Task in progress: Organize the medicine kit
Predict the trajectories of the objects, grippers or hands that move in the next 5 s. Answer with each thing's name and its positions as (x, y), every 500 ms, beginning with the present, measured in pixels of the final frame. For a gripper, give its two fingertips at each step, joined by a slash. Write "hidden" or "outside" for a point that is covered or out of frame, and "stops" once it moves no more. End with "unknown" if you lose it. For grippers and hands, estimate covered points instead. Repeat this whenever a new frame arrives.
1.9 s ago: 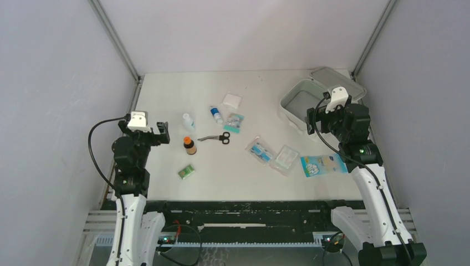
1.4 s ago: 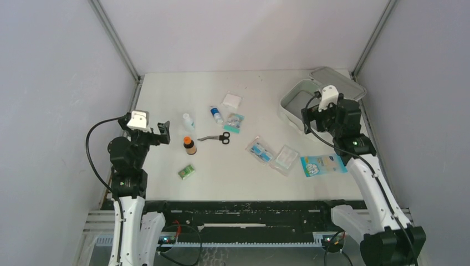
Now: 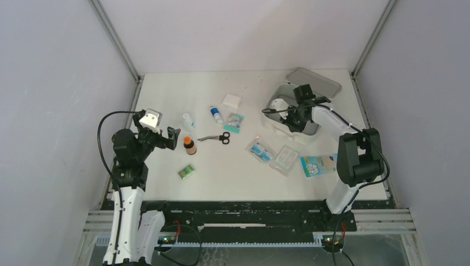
white medicine case with hinged lid: (299, 104) (293, 108) (289, 110) stops
brown bottle with orange cap: (189, 146) (189, 146) (189, 146) (189, 146) (189, 146) (189, 146) (189, 146) (190, 146) (192, 147) (207, 141) (228, 137)
robot's left gripper: (158, 120)/(179, 129) (159, 121)/(179, 130) (159, 120)/(179, 128) (157, 121)/(177, 128) (163, 128)/(181, 138) (177, 135)/(191, 148) (183, 143)/(192, 153) (185, 141)/(193, 150) (188, 140)/(192, 144) (200, 136)/(203, 140) (228, 132)/(229, 137)
robot's right gripper: (291, 130)/(291, 130) (285, 135)/(285, 133) (287, 149)/(293, 132) (287, 161)/(295, 145) (269, 150)/(277, 135) (265, 145)/(272, 131) (266, 144)/(273, 130) (267, 144)/(273, 130) (267, 145)/(273, 132) (258, 143)/(263, 129) (240, 145)/(242, 128)

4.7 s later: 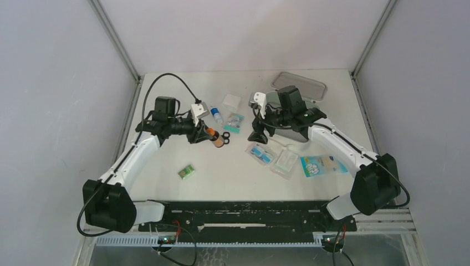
brown bottle with orange cap: (215, 138) (236, 136) (239, 136) (248, 126) (266, 112) (275, 116) (269, 120) (265, 120) stops
robot's left gripper: (211, 132)/(213, 137) (232, 130)/(232, 135) (235, 129)/(236, 134) (231, 119)/(234, 134) (206, 103)/(219, 116) (204, 104)/(218, 117) (203, 104)/(217, 117) (202, 103)/(216, 117) (194, 101)/(211, 113) (178, 111)/(195, 117) (182, 118)/(193, 122)
robot's right gripper: (248, 139)/(252, 125) (237, 148)/(238, 133) (237, 144)/(237, 135) (241, 136)/(242, 130) (264, 110)/(270, 108) (270, 119)/(276, 122) (261, 124)/(267, 127) (257, 123)/(265, 129) (258, 120)/(271, 126) (263, 107)/(278, 107) (270, 110)/(285, 106)

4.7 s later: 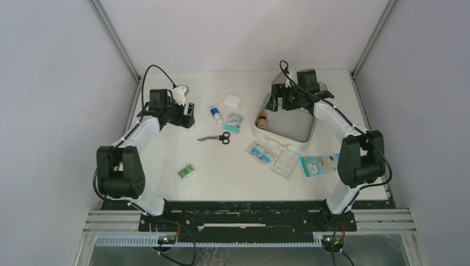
white bottle with teal label: (189, 122) (189, 122) (189, 122) (205, 124) (226, 127) (237, 128) (240, 128) (243, 128) (265, 113) (278, 109) (276, 116)
robot's left gripper: (179, 117)/(194, 122) (183, 115)/(192, 118) (185, 116)/(191, 118) (190, 117)/(194, 119) (221, 118)/(223, 122) (235, 122)/(236, 126) (237, 121)/(238, 126) (232, 111)/(237, 127) (196, 91)/(210, 103) (184, 93)/(201, 103) (184, 94)/(201, 104)
robot's right gripper: (267, 108)/(282, 106) (270, 111)/(285, 106) (269, 112)/(284, 106) (269, 103)/(285, 94) (249, 121)/(256, 106) (241, 137)/(241, 124) (239, 137)/(239, 128) (243, 134)/(243, 128) (264, 112)/(269, 109) (276, 110)/(281, 111) (272, 120)/(277, 122)

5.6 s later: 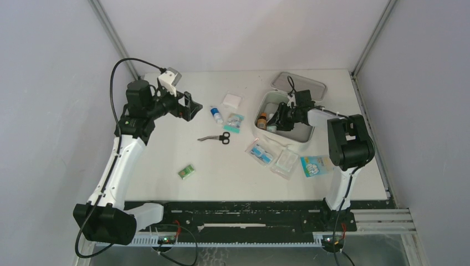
robot's left gripper: (184, 95)/(201, 105) (184, 94)/(202, 104) (184, 94)/(201, 104) (184, 97)/(201, 107) (182, 112)/(198, 123) (185, 140)/(196, 157) (183, 155)/(192, 172) (180, 168)/(186, 181) (183, 170)/(186, 176) (194, 158)/(196, 163) (214, 137)/(215, 143)
robot's right gripper: (268, 125)/(273, 128) (266, 126)/(273, 131) (263, 125)/(276, 131) (268, 112)/(285, 116) (284, 102)/(304, 98) (294, 104)/(315, 95) (295, 122)/(314, 111) (289, 124)/(306, 112) (289, 124)/(307, 113) (285, 125)/(302, 114) (257, 129)/(268, 123)

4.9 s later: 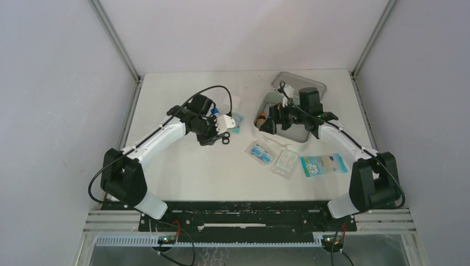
small green box: hidden hidden hidden hidden hidden (246, 122) (257, 112) (272, 99) (272, 105) (270, 106) (269, 107)
robot's left gripper: (212, 139)/(213, 144) (224, 134)/(225, 140) (225, 133)/(227, 138) (225, 132)/(226, 138) (224, 131)/(226, 138) (221, 123)/(227, 141) (218, 118)/(225, 138) stops
robot's right gripper: (260, 128)/(271, 122) (240, 131)/(246, 130) (232, 128)/(237, 129) (229, 131)/(231, 131) (230, 130)/(231, 130) (237, 127)/(238, 128) (265, 109)/(266, 110) (277, 102)/(278, 103) (276, 105)/(278, 106) (272, 105)/(274, 106) (272, 106)/(275, 107)

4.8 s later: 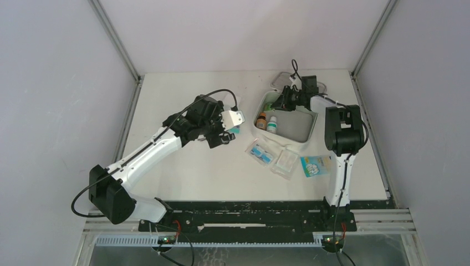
blue and white bandage roll: hidden hidden hidden (217, 115) (217, 115) (217, 116) (220, 115) (228, 117) (241, 123) (244, 124) (245, 125)
robot's left gripper: (215, 118)/(223, 139) (214, 118)/(222, 138) (211, 112)/(220, 132) (198, 103)/(213, 116) (201, 103)/(218, 108) (212, 110)/(222, 111) (217, 113)/(222, 114) (230, 103)/(232, 104) (247, 117)/(248, 120) stops
robot's right gripper: (272, 107)/(274, 108) (272, 106)/(276, 108) (274, 106)/(282, 108) (276, 98)/(285, 99) (276, 100)/(285, 99) (277, 106)/(286, 106) (276, 107)/(284, 107) (261, 107)/(267, 104) (249, 115)/(251, 110) stops

